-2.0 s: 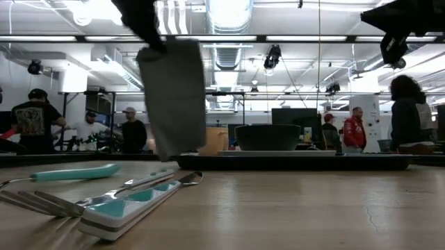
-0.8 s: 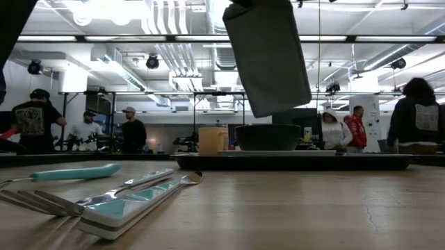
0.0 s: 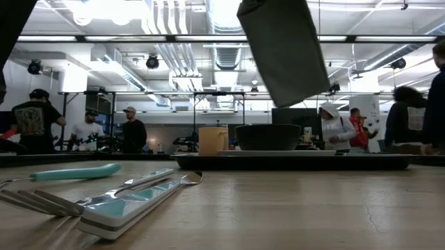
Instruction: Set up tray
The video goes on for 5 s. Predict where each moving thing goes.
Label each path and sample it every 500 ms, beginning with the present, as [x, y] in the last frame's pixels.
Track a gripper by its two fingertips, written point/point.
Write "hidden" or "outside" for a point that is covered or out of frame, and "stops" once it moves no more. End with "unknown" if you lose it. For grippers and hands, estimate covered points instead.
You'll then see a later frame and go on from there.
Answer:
grey cloth napkin: [284, 44] [303, 36] [303, 37] [318, 39] [349, 67] [368, 113] [363, 136] [370, 134] [366, 136] [372, 145] [374, 149]
right gripper: outside [282, 2]/[284, 0] [280, 6]/[283, 0] [292, 15]/[294, 10] [323, 51]/[324, 46] [339, 101]/[337, 97] [334, 135]/[332, 131] [338, 131]/[336, 127] [335, 134]/[331, 125] [350, 116]/[341, 111] [363, 123]/[357, 120]

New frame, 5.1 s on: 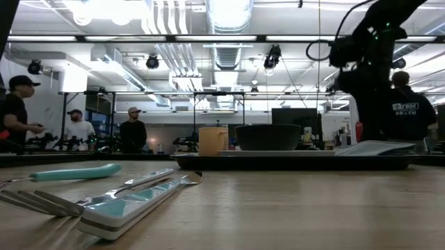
grey cloth napkin: [374, 149] [374, 149] [374, 149] [374, 149] [371, 149] [360, 150] [356, 151] stops
black tray: [293, 162] [293, 162] [293, 162] [293, 162] [289, 163] [280, 163] stops
dark bowl: [268, 138] [268, 138] [268, 138] [268, 138] [265, 138] [257, 138] stops
white plate: [277, 153] [277, 153] [277, 153] [277, 153] [274, 153] [267, 153] stops
left gripper: outside outside outside outside outside outside outside outside outside [153, 85]/[162, 71] [114, 138]/[133, 136]
right gripper: [366, 129]/[362, 127] [366, 148]/[362, 147] [371, 156]/[366, 155] [354, 155]/[350, 154] [366, 157]/[362, 156] [356, 155]/[352, 153] [338, 142]/[334, 140] [341, 100]/[339, 95] [355, 43]/[356, 35] [360, 18]/[362, 8] [355, 30]/[356, 21]

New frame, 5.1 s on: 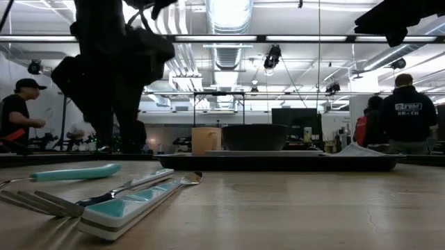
teal-handled spoon: [58, 176] [62, 176] [65, 176] [64, 176] [69, 146] [150, 92] [279, 86] [329, 96] [332, 89] [336, 82] [343, 73]
left gripper: [108, 144]/[129, 144] [99, 157]/[123, 157] [90, 169]/[116, 169] [88, 176]/[106, 177] [114, 149]/[119, 150] [190, 92]/[197, 91] [283, 76]/[293, 71] [323, 85]/[329, 77] [324, 78]/[330, 71] [326, 71]/[331, 64] [330, 61]/[336, 53]
right gripper: [354, 31]/[355, 22] [354, 31]/[355, 22] [354, 30]/[355, 21] [355, 30]/[355, 21] [355, 30]/[355, 21] [355, 31]/[355, 22] [355, 32]/[354, 24] [354, 38]/[352, 29] [351, 54]/[346, 42] [349, 70]/[341, 54] [341, 73]/[333, 60]

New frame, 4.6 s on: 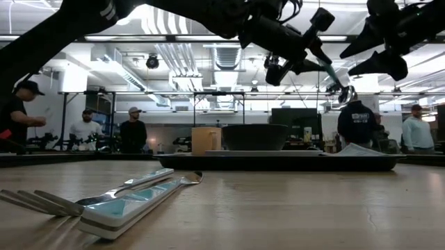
teal-handled spoon: [337, 81] [344, 71] [346, 70] [347, 70] [345, 90] [342, 109] [341, 128] [335, 136] [323, 144] [316, 147] [323, 153]
left gripper: [326, 69]/[332, 63] [331, 58]/[337, 51] [332, 56]/[337, 49] [332, 56]/[337, 49] outside outside outside outside outside outside outside
right gripper: [348, 74]/[340, 57] [340, 72]/[331, 61] [336, 70]/[329, 63] [334, 68]/[329, 65] [334, 89]/[329, 85] [334, 110]/[329, 106] [335, 131]/[330, 127] [330, 140]/[325, 136] [321, 146]/[316, 143] [318, 144]/[303, 133] [318, 115]/[305, 106]

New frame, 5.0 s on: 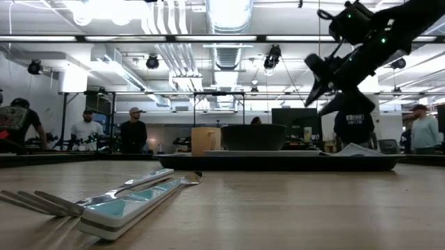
fork with patterned handle: [94, 195] [94, 195] [94, 195] [94, 195] [94, 195] [94, 195] [84, 191] [80, 177] [151, 122] [247, 59] [279, 17]
left gripper: outside [181, 25]/[179, 0] [157, 68]/[177, 33] [153, 118]/[189, 100] [140, 156]/[183, 146] [132, 176]/[175, 167] [132, 179]/[156, 176] [133, 169]/[145, 172] [190, 114]/[202, 117] [261, 47]/[271, 44] [280, 5]/[284, 0]
right gripper: [318, 115]/[305, 106] [307, 81]/[298, 72] [314, 76]/[305, 69] [321, 73]/[314, 66] [324, 73]/[317, 67] [325, 74]/[318, 67] [325, 73]/[318, 67] [325, 72]/[319, 66] [332, 64]/[326, 56] [335, 44]/[333, 31] [305, 19]/[305, 0]

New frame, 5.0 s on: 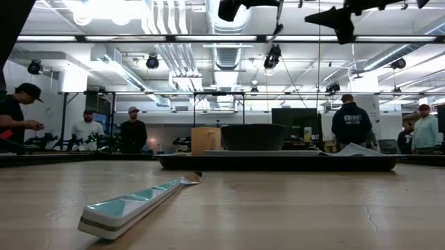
fork with patterned handle: [279, 17] [281, 15] [283, 17] [301, 52] [319, 88] [334, 120] [337, 138] [339, 149] stops
right gripper: [305, 19]/[305, 0] [286, 22]/[285, 0] [278, 23]/[275, 8] [299, 58]/[295, 47] [319, 93]/[316, 86] [336, 124]/[332, 120] [335, 141]/[329, 137] [329, 140]/[320, 132] [314, 94]/[303, 78] [300, 37]/[291, 12] [246, 48]/[218, 23]

